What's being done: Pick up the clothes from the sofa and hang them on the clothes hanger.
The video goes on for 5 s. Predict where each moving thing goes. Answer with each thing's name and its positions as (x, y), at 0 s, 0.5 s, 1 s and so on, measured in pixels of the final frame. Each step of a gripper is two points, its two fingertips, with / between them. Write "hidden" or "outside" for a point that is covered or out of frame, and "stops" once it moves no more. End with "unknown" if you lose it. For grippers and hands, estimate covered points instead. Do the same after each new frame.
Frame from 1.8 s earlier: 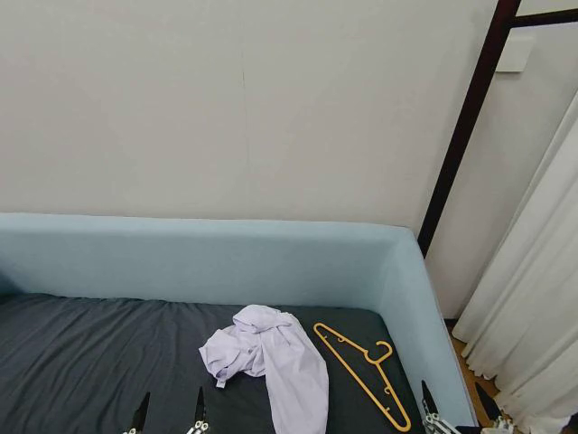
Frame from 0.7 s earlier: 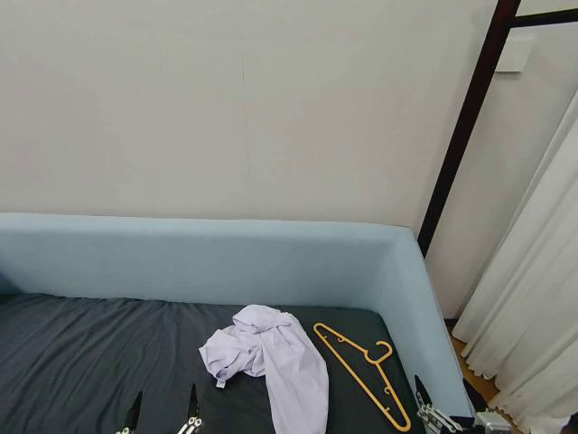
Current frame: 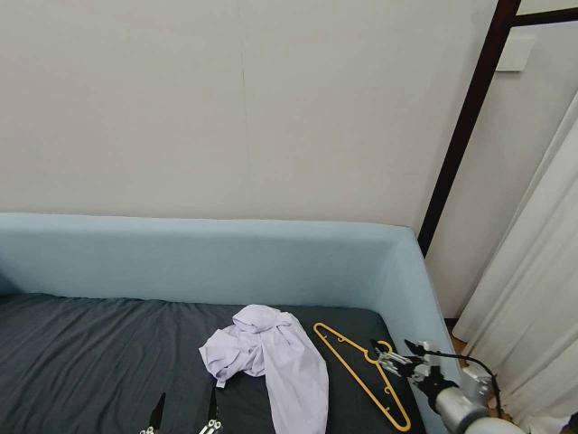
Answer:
lavender shirt: (275, 363) (275, 363) (275, 363) (275, 363) (275, 363) (275, 362) (274, 343) (256, 286) (222, 256) (225, 303) (229, 350)
robot's left gripper: (165, 397)/(211, 391) (161, 409)/(208, 403) (150, 420)/(199, 411) (139, 425)/(189, 414) (134, 425)/(183, 413) (136, 424)/(185, 411) (141, 420)/(189, 407) (142, 414)/(190, 402) (136, 411)/(184, 396) (129, 418)/(177, 400) (134, 425)/(182, 409)
robot's right gripper: (399, 341)/(369, 340) (349, 329)/(324, 331) (319, 329)/(295, 330) (311, 327)/(290, 327) (299, 332)/(292, 332) (300, 331)/(300, 331) (291, 292)/(291, 292) (263, 212)/(263, 212) (225, 148)/(225, 148) (142, 93)/(142, 93) (299, 268)/(299, 268)

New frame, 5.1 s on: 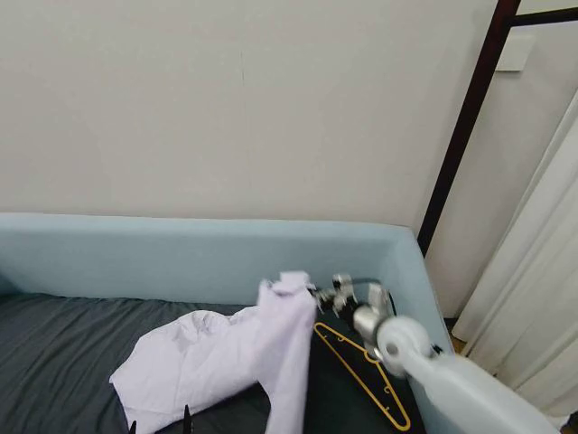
lavender shirt: (229, 359) (266, 371) (271, 374) (270, 374) (270, 374) (272, 374) (272, 374) (272, 374) (272, 374) (272, 374) (278, 366)
robot's left gripper: (137, 425)/(184, 409) (141, 420)/(187, 405) (140, 413)/(186, 400) (139, 412)/(185, 399) (136, 409)/(182, 395) (138, 414)/(183, 400) (145, 417)/(191, 405) (145, 421)/(191, 410) (143, 420)/(189, 408) (141, 419)/(188, 406) (137, 408)/(183, 394)
robot's right gripper: (314, 297)/(314, 297) (390, 349)/(390, 349) (398, 375)/(398, 375) (392, 370)/(387, 371) (407, 353)/(384, 357) (390, 332)/(361, 330) (351, 308)/(326, 309) (343, 308)/(322, 308) (337, 312)/(329, 313) (334, 311)/(333, 311) (326, 267)/(326, 267)

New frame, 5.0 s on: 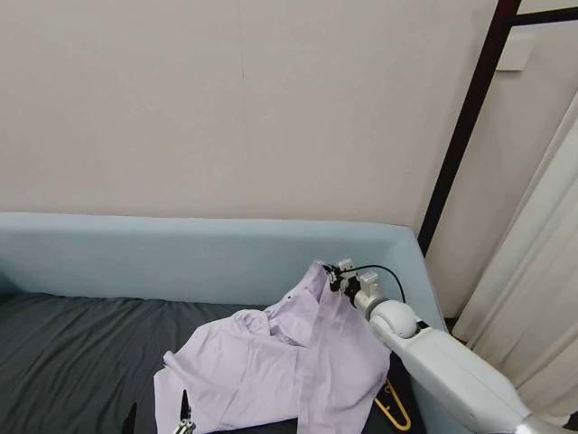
lavender shirt: (278, 366) (276, 360) (273, 357) stops
robot's left gripper: (137, 408)/(183, 394) (139, 368)/(182, 359) (167, 296)/(201, 301) (187, 284)/(211, 304) (227, 283)/(242, 308) (249, 267)/(258, 293) (262, 284)/(267, 311) (268, 295)/(271, 324) (279, 311)/(280, 338) (279, 325)/(279, 335) (277, 335)/(277, 335)
robot's right gripper: (326, 267)/(326, 267) (328, 241)/(328, 241) (330, 232)/(330, 232) (309, 228)/(309, 228) (319, 227)/(319, 227) (323, 228)/(323, 228) (326, 228)/(326, 228) (326, 228)/(326, 228) (326, 230)/(326, 230) (331, 226)/(331, 226) (329, 225)/(329, 225)

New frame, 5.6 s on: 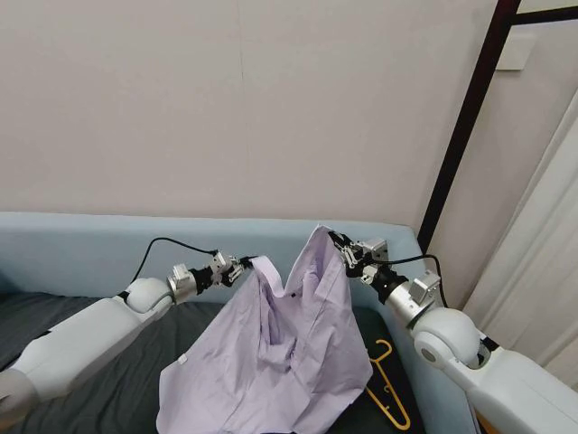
lavender shirt: (270, 353) (271, 317) (272, 281) (275, 325) (258, 354) (258, 365) (258, 367) (254, 369) stops
robot's left gripper: (255, 256)/(255, 256) (188, 203)/(188, 203) (186, 188)/(186, 188) (176, 222)/(177, 222) (183, 279)/(183, 279) (199, 296)/(200, 296) (200, 293)/(201, 293) (187, 293)/(188, 293) (187, 295)/(187, 295) (190, 294)/(191, 294) (194, 294)/(194, 294)
robot's right gripper: (333, 233)/(332, 233) (343, 210)/(343, 210) (355, 186)/(355, 186) (341, 227)/(340, 227) (314, 271)/(314, 271) (313, 289)/(313, 289) (336, 297)/(321, 301) (350, 312)/(325, 321) (372, 318)/(347, 318) (385, 353)/(360, 356) (398, 368)/(374, 370)

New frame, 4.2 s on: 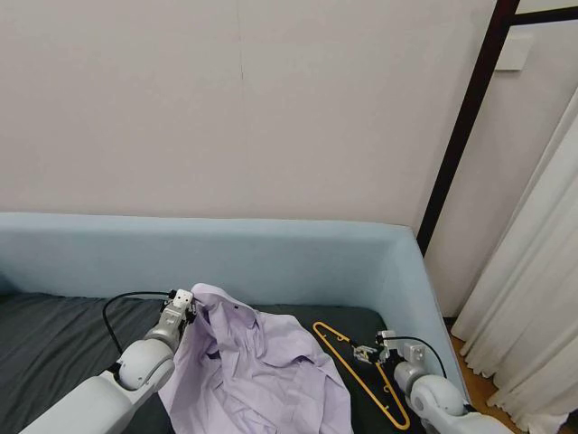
lavender shirt: (253, 373) (254, 373) (254, 373) (255, 373) (255, 373) (254, 373) (253, 372) (254, 373) (254, 373) (259, 368) (265, 360)
orange clothes hanger: (365, 373) (365, 373) (365, 373) (365, 372) (366, 372) (363, 332) (326, 332) (280, 350) (274, 343) (284, 321) (285, 306)
robot's left gripper: (189, 294)/(190, 294) (192, 294)/(192, 294) (195, 294)/(195, 294) (196, 295)/(196, 295) (197, 294)/(197, 294) (195, 293)/(195, 293) (194, 290)/(194, 290) (197, 295)/(197, 295) (202, 301)/(202, 301) (221, 300)/(221, 300) (257, 277)/(257, 277)
robot's right gripper: (377, 338)/(352, 340) (392, 361)/(367, 363) (393, 369)/(373, 371) (381, 374)/(375, 375) (384, 371)/(382, 371) (386, 329)/(384, 330) (356, 330)/(354, 331) (314, 347)/(313, 349) (302, 339)/(301, 340) (313, 312)/(311, 313) (309, 305)/(308, 306)

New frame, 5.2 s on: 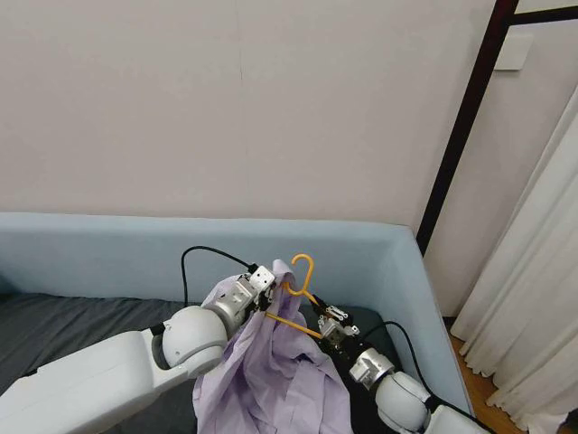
orange clothes hanger: (286, 303) (296, 296) (299, 290) (304, 288) (301, 285) (291, 282) (292, 281) (294, 282) (293, 283) (290, 286) (280, 286)
robot's left gripper: (273, 277)/(273, 277) (297, 299)/(297, 299) (276, 309)/(282, 315) (257, 311)/(276, 333) (238, 264)/(262, 297) (237, 248)/(255, 282) (258, 253)/(267, 288) (280, 257)/(284, 290) (279, 270)/(280, 287) (275, 284)/(275, 287) (267, 284)/(267, 287)
robot's right gripper: (314, 299)/(313, 300) (326, 292)/(324, 293) (324, 285)/(322, 286) (330, 281)/(328, 282) (327, 278)/(326, 279) (313, 276)/(312, 277) (315, 275)/(314, 277) (317, 275)/(316, 276) (318, 273)/(317, 274) (315, 276)/(315, 277) (319, 278)/(314, 284)

